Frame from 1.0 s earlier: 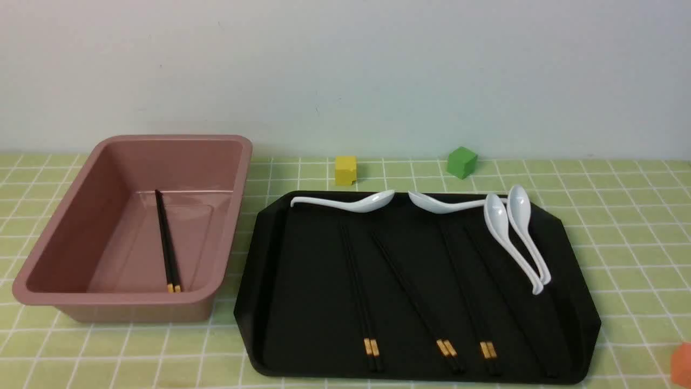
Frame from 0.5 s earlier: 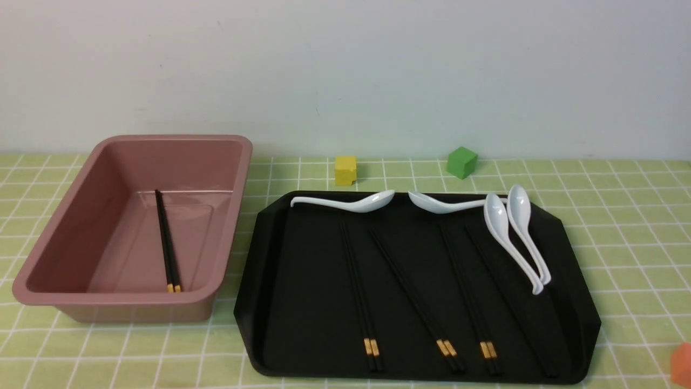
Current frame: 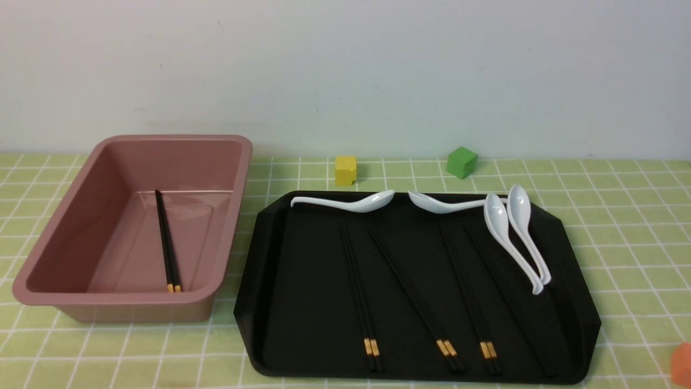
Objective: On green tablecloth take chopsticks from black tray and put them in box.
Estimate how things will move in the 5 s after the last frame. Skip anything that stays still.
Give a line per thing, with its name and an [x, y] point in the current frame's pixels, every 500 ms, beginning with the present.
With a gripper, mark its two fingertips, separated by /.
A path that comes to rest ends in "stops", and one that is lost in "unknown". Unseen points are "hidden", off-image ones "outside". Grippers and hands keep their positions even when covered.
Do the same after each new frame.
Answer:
pair of black chopsticks with gold bands: [360, 297] [360, 297] [360, 297] [360, 297] [360, 297] [360, 297] [360, 297] [365, 292] [200, 180] [170, 207] [173, 246]
robot's left gripper: outside outside outside [121, 360]/[121, 360] [240, 312]/[240, 312] [341, 291]/[367, 285] [354, 321]/[382, 315] [367, 315]/[378, 313] [194, 171]/[207, 170] [173, 227]/[186, 226] [159, 181]/[167, 181]

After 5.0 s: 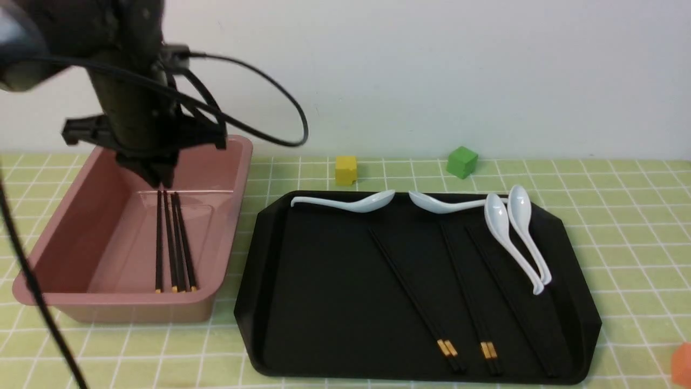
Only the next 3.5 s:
robot's left gripper: [159, 181]/[167, 181] [87, 166]/[87, 166] [30, 280]/[30, 280] [32, 281]/[32, 281] [27, 332]/[27, 332] outside outside outside

